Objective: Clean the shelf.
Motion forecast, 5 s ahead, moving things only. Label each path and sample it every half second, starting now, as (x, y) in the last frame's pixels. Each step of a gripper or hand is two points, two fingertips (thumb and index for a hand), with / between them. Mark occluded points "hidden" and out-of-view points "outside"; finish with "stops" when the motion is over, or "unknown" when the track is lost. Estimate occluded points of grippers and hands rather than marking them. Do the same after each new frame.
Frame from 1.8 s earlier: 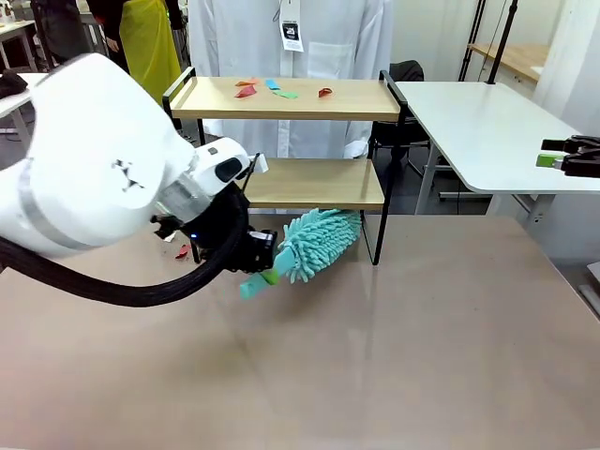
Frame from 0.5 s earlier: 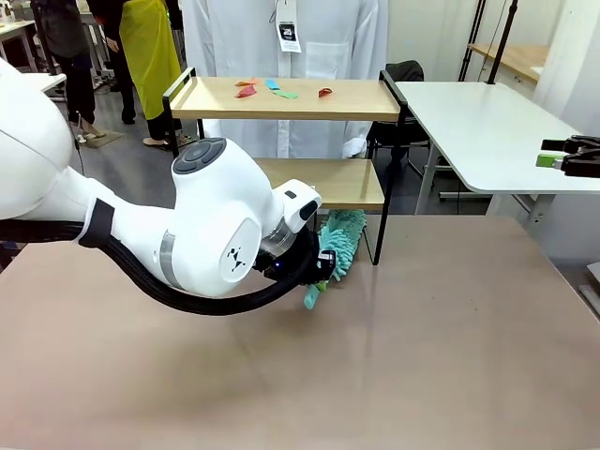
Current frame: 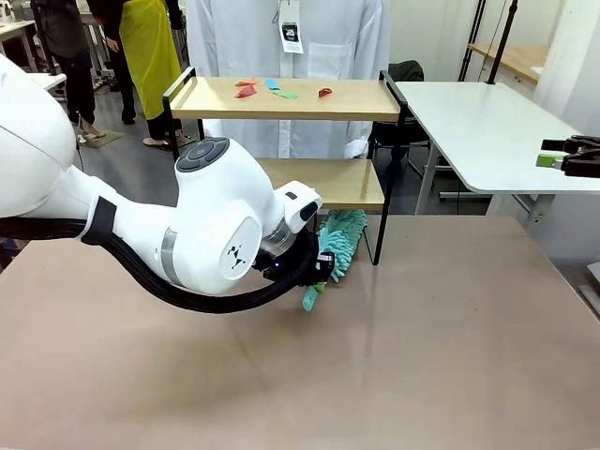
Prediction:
teal microfiber duster: (337, 249) (268, 242) (232, 242) (211, 243) (234, 238) (278, 243) (251, 254) (186, 284) (156, 261) (143, 253) (142, 254)
robot's left gripper: (320, 289)/(314, 290) (259, 279)/(254, 279) (204, 274)/(197, 274) (204, 270)/(197, 270) (223, 266)/(217, 266) (251, 275)/(246, 274) (188, 274)/(185, 272) (85, 295)/(83, 293) (10, 240)/(10, 237) (10, 233)/(10, 230) (9, 234)/(9, 231)

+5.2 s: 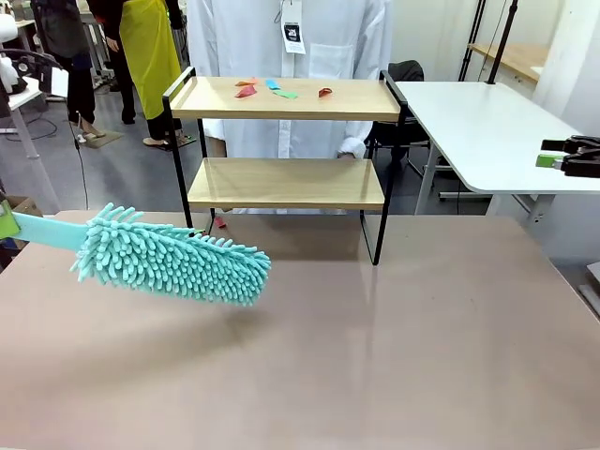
teal microfiber duster: (142, 254) (142, 254) (142, 254) (142, 254) (142, 254) (206, 191) (286, 112) (349, 25) (349, 12) (350, 14) (357, 40)
hand on the right: (332, 186)/(335, 199) (315, 83)/(310, 89) (311, 75)/(304, 79) (311, 78)/(304, 82) (310, 78)/(304, 82) (312, 58)/(306, 59) (313, 34)/(309, 30) (332, 139)/(332, 145) (336, 199)/(339, 208) (334, 204)/(335, 213) (333, 204)/(334, 213)
hand on the left: (231, 201)/(229, 209) (232, 201)/(230, 209) (238, 201)/(236, 211) (247, 201)/(245, 210) (246, 195)/(244, 206) (241, 196)/(238, 206) (234, 199)/(232, 208) stops
robot's left gripper: (8, 234)/(9, 231) (9, 234)/(9, 231) (9, 234)/(9, 231) (9, 234)/(9, 231) (9, 234)/(9, 231) (38, 214)/(39, 211) (138, 107)/(140, 106) (246, 20)/(241, 22) (303, 0)/(293, 2) (341, 32)/(332, 32) (348, 49)/(338, 50)

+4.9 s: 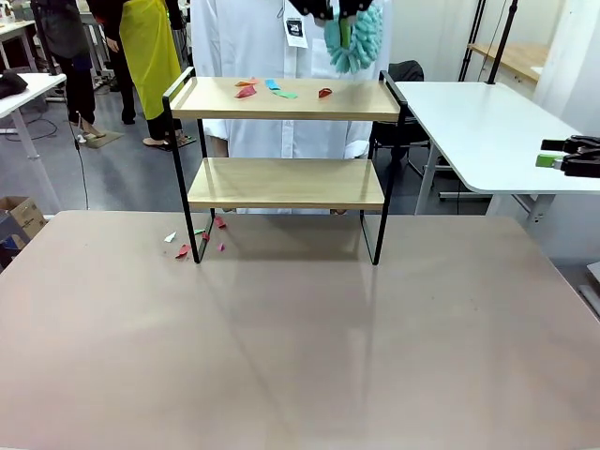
teal microfiber duster: (353, 35) (371, 62) (373, 87) (370, 90) (303, 82) (233, 96) (173, 84) (157, 65) (153, 64) (156, 52) (163, 32)
curled red paper scrap: (324, 92) (324, 92) (324, 92) (324, 92) hidden hidden (184, 140) (235, 258) stops
pinkish-red paper scrap: (246, 92) (246, 92) (246, 92) (246, 92) (246, 92) (206, 96) (174, 198) (187, 246) stops
orange paper scrap: (247, 82) (247, 82) (247, 82) (247, 82) (247, 82) (203, 92) hidden hidden hidden hidden hidden
blue paper scrap: (272, 84) (272, 84) (272, 84) (272, 84) (272, 84) hidden (166, 172) (211, 263) stops
green paper scrap: (285, 94) (285, 94) (285, 94) (285, 94) (280, 94) hidden (119, 162) (138, 236) stops
robot's left gripper: (344, 41)/(335, 41) (376, 74)/(366, 74) (381, 106)/(372, 106) (376, 109)/(367, 110) (308, 101)/(300, 101) (238, 121)/(230, 120) (168, 118)/(159, 116) (161, 89)/(151, 86) (168, 101)/(159, 99) (111, 66)/(101, 64) (98, 64)/(90, 61)

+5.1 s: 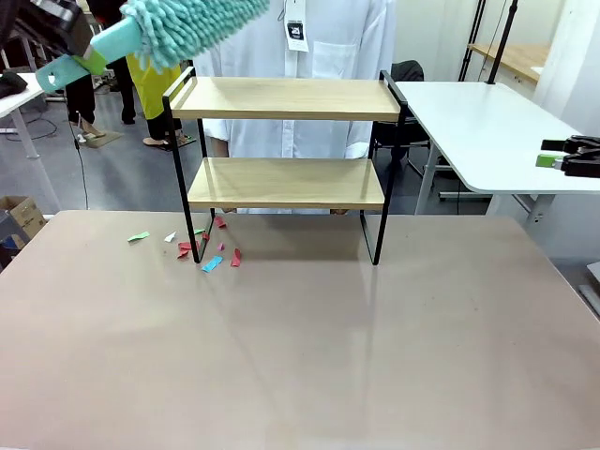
teal microfiber duster: (164, 28) (230, 84) (244, 155) (237, 230) (234, 277) (235, 278) (241, 273) (253, 259) (254, 245) (249, 237) (254, 236)
robot's left gripper: (100, 68)/(92, 65) (114, 122)/(112, 117) (121, 154)/(123, 148) (128, 222)/(132, 217) (125, 235)/(129, 230) (127, 235)/(130, 230) (127, 235)/(131, 230) (145, 241)/(147, 236) (138, 246)/(140, 241) (134, 250)/(136, 244) (142, 247)/(144, 241)
robot's right gripper: (541, 147)/(537, 160) (541, 147)/(537, 160) (541, 147)/(537, 160) (541, 147)/(537, 160) (541, 147)/(537, 160) (541, 147)/(537, 160) (539, 146)/(536, 159) (500, 120)/(514, 137) (465, 140)/(489, 157) (422, 174)/(435, 193) (412, 181)/(421, 200)

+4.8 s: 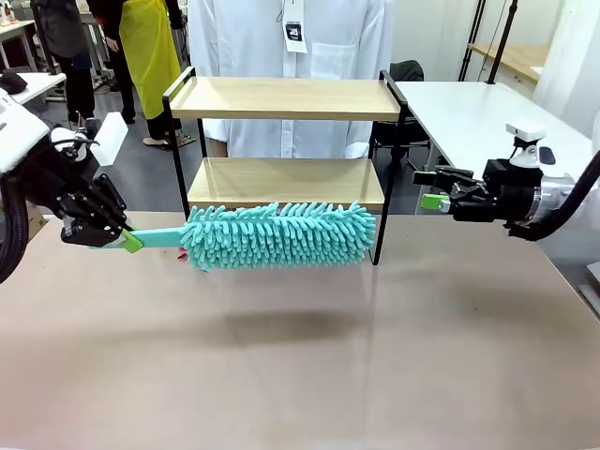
robot's left gripper: (137, 248)/(139, 243) (143, 247)/(145, 242) (142, 247)/(144, 242) (142, 247)/(144, 242) (142, 247)/(144, 242) (137, 247)/(139, 241) (136, 247)/(138, 241) (137, 248)/(139, 242) (126, 259)/(139, 226) (111, 233)/(122, 208) (35, 181)/(50, 156)
robot's right gripper: (412, 180)/(420, 199) (412, 181)/(421, 200) (387, 207)/(398, 228) (370, 223)/(380, 244) (341, 218)/(350, 239) (310, 226)/(321, 250) (305, 236)/(307, 242) stops

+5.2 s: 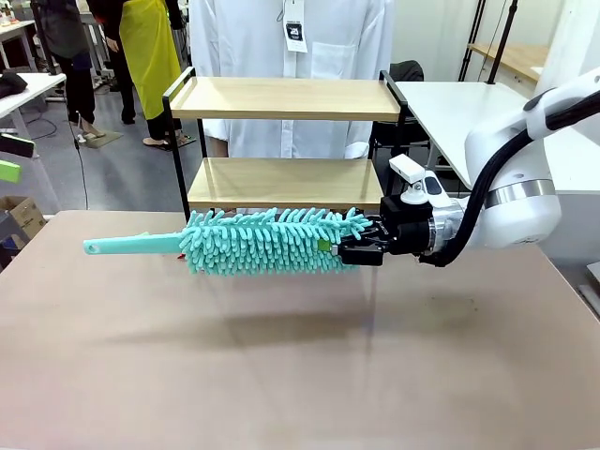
teal microfiber duster: (248, 242) (263, 202) (307, 73) (441, 48) (530, 50) (537, 107) (520, 161) (517, 168) stops
hand on the right: outside outside (333, 204)/(334, 213) (333, 204)/(334, 213) (333, 204)/(334, 213) (333, 204)/(334, 213) (333, 204)/(334, 213) (333, 204)/(334, 213) (372, 184)/(367, 198) (467, 132)/(446, 159) (485, 125)/(462, 145)
robot's right gripper: (307, 240)/(309, 245) (324, 196)/(325, 201) (373, 82)/(373, 86) (485, 27)/(481, 28) (580, 54)/(573, 54) (564, 125)/(557, 124) (532, 181)/(526, 180) (537, 174)/(531, 173) stops

